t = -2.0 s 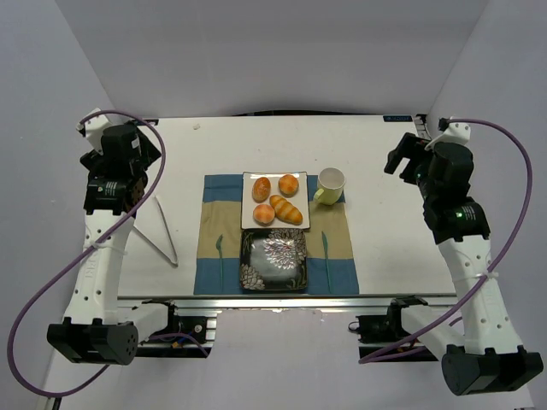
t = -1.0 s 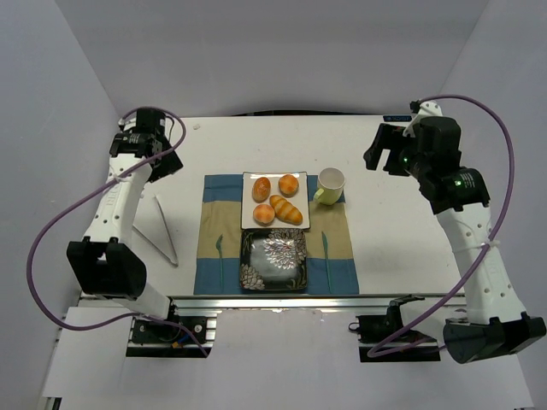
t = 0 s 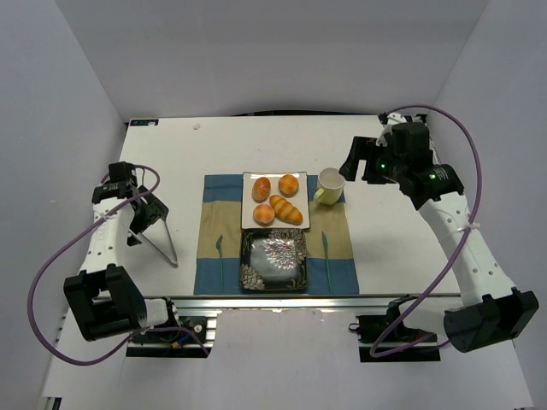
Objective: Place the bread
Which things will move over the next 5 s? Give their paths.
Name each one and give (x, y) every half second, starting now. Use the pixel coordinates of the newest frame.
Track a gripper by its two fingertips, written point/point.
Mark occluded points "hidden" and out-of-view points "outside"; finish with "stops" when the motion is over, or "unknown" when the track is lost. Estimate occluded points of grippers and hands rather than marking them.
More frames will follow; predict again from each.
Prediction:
metal tongs: (154, 231) (154, 231) (154, 231) (154, 231) (154, 231) (154, 231) (156, 231) (154, 221) (164, 187) (203, 158) (250, 171)
robot's left gripper: (140, 241)/(162, 221) (136, 240)/(158, 219) (142, 248)/(164, 228) (144, 251)/(167, 233) (146, 249)/(168, 232) (150, 251)/(172, 235) (152, 249)/(173, 236) (158, 245)/(170, 237) (133, 190)/(146, 180) (198, 173)/(213, 167) (246, 186)/(262, 186)
robot's right gripper: (340, 170)/(367, 171) (325, 170)/(352, 169) (331, 171)/(358, 170) (328, 181)/(354, 181) (325, 180)/(351, 180) (325, 181)/(350, 180) (325, 181)/(351, 180) (326, 181)/(352, 180) (325, 181)/(351, 180) (337, 167)/(365, 171) (356, 160)/(386, 167)

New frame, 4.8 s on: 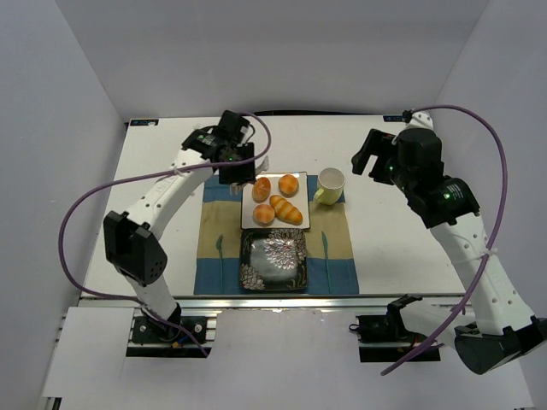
metal tongs: (249, 169) (253, 175) (255, 188) (256, 196) (254, 201) (253, 200) (252, 188) (256, 229) (260, 267) (261, 264) (254, 241)
oval bread roll: (262, 189) (262, 189) (262, 189) (262, 189) (261, 188) (258, 185) (258, 171) (266, 210) (274, 247) (280, 254) (280, 255)
robot's left gripper: (238, 183)/(254, 182) (244, 188)/(260, 189) (242, 203)/(257, 204) (242, 205)/(259, 206) (243, 210)/(258, 211) (249, 209)/(254, 209) (249, 194)/(254, 194) (258, 243)/(264, 244) (256, 276)/(261, 277) (253, 277)/(267, 278) (255, 262)/(269, 262)
robot's right gripper: (354, 158)/(384, 165) (357, 160)/(387, 168) (357, 163)/(387, 170) (357, 163)/(387, 170) (356, 164)/(386, 172) (357, 165)/(386, 172) (356, 165)/(386, 173) (354, 166)/(384, 173) (354, 166)/(384, 173) (353, 168)/(383, 175) (352, 169)/(381, 176)

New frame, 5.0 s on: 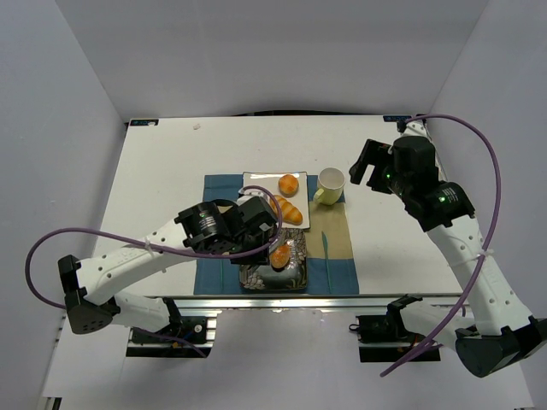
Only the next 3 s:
metal tongs: (255, 242) (237, 212) (182, 204) (153, 214) (152, 241) (153, 249) (151, 248)
robot's left gripper: (255, 262)/(269, 262) (246, 228)/(258, 224) (181, 193)/(190, 185) (147, 235)/(155, 226) (155, 262)/(164, 253) (150, 265)/(170, 247) (122, 215)/(142, 188)

